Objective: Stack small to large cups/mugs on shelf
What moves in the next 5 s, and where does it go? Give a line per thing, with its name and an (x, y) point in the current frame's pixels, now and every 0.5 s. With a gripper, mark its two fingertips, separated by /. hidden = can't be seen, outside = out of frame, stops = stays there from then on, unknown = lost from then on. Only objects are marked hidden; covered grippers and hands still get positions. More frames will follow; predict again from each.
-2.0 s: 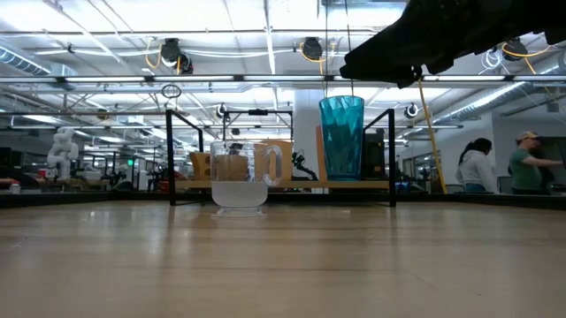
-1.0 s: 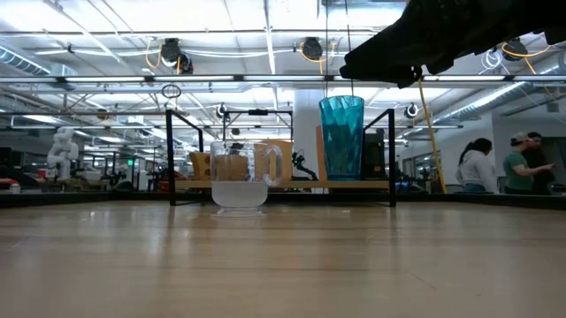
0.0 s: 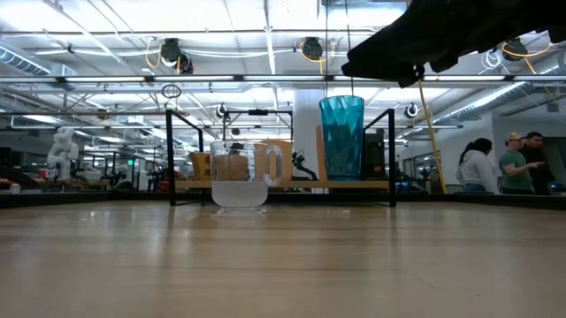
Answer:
blue-gray plastic cup: hidden hidden hidden (187, 2) (233, 32) (270, 62) (273, 92) (276, 121) (278, 145) stops
robot's left gripper: outside outside outside outside outside (262, 52)/(262, 52) (273, 89)/(273, 89) (274, 119)/(274, 119) (272, 128)/(272, 128) stops

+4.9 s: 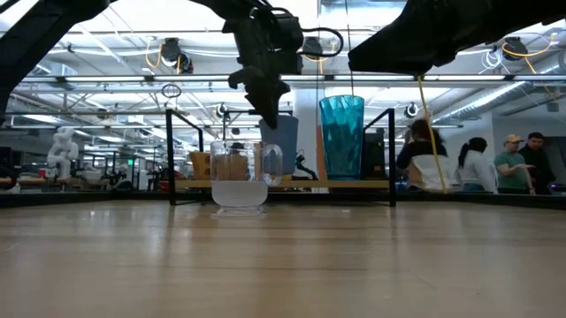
robot's left gripper: (275, 127)/(274, 127) (271, 140)/(270, 141) (277, 138)/(273, 139) (279, 88)/(275, 88) (238, 24)/(228, 18) (196, 3)/outside outside (201, 15)/(181, 1) (229, 75)/(208, 68) (236, 134)/(214, 132) (237, 158)/(215, 160)
robot's right gripper: (351, 62)/(352, 68) (353, 59)/(353, 66) (353, 57)/(353, 65) (353, 57)/(353, 64) (353, 57)/(353, 64) (356, 54)/(355, 63) stops

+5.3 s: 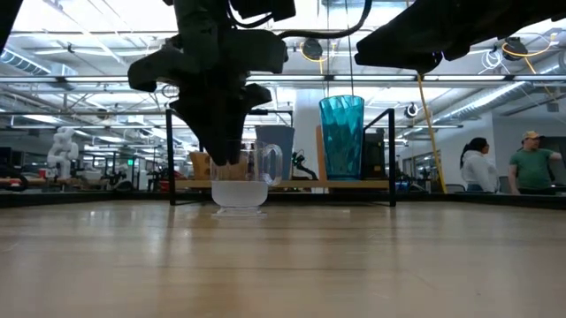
clear mug with handle: (242, 177) (242, 160) (240, 129) (239, 97) (232, 87) (226, 78) (219, 69) (219, 91) (220, 110) (221, 120) (221, 130)
robot's left gripper: (234, 163)/(223, 165) (227, 165)/(226, 165) (224, 152)/(224, 153) (223, 94)/(222, 94) (210, 42)/(209, 41) (209, 37)/(208, 37) (209, 58)/(209, 58) (215, 76)/(215, 76) (218, 102)/(218, 102) (217, 103)/(217, 103) (220, 110)/(220, 110)

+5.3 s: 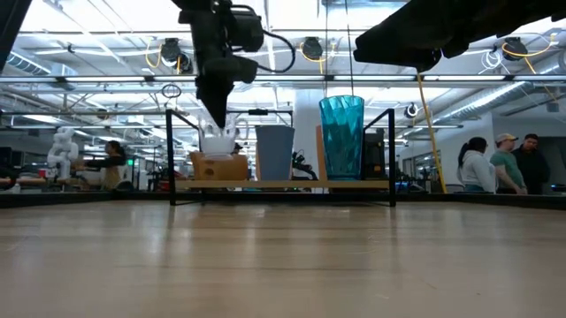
clear mug with handle: (221, 136) (219, 148) (218, 155) stops
robot's left gripper: (222, 127)/(222, 127) (221, 142)/(221, 142) (221, 147)/(222, 147) (222, 145)/(223, 145) (232, 113)/(233, 113) (210, 38)/(210, 36) outside outside outside (173, 31)/(173, 31) (170, 60)/(169, 59)
robot's right gripper: (358, 50)/(357, 59) (359, 51)/(357, 60) (358, 50)/(357, 59) (358, 50)/(357, 59) (358, 49)/(357, 59) (355, 45)/(354, 55) outside outside (391, 4)/(391, 4) (413, 33)/(413, 33) (442, 56)/(442, 56)

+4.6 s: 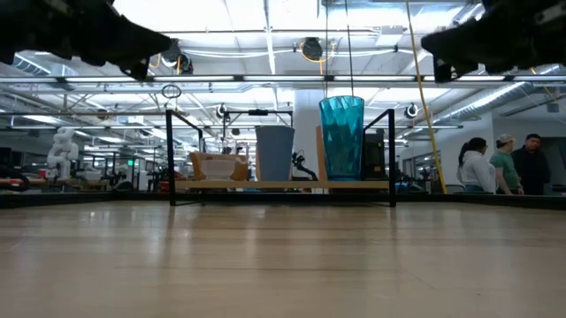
robot's left gripper: (170, 39)/(170, 39) (166, 62)/(166, 61) (147, 77)/(146, 77) (144, 75)/(143, 75) (142, 76)/(142, 76) (142, 73)/(141, 73) (127, 68)/(126, 67) stops
robot's right gripper: (420, 39)/(420, 39) (444, 57)/(444, 57) (455, 63)/(455, 63) (473, 54)/(473, 54) (475, 55)/(475, 55) (464, 62)/(464, 62) stops

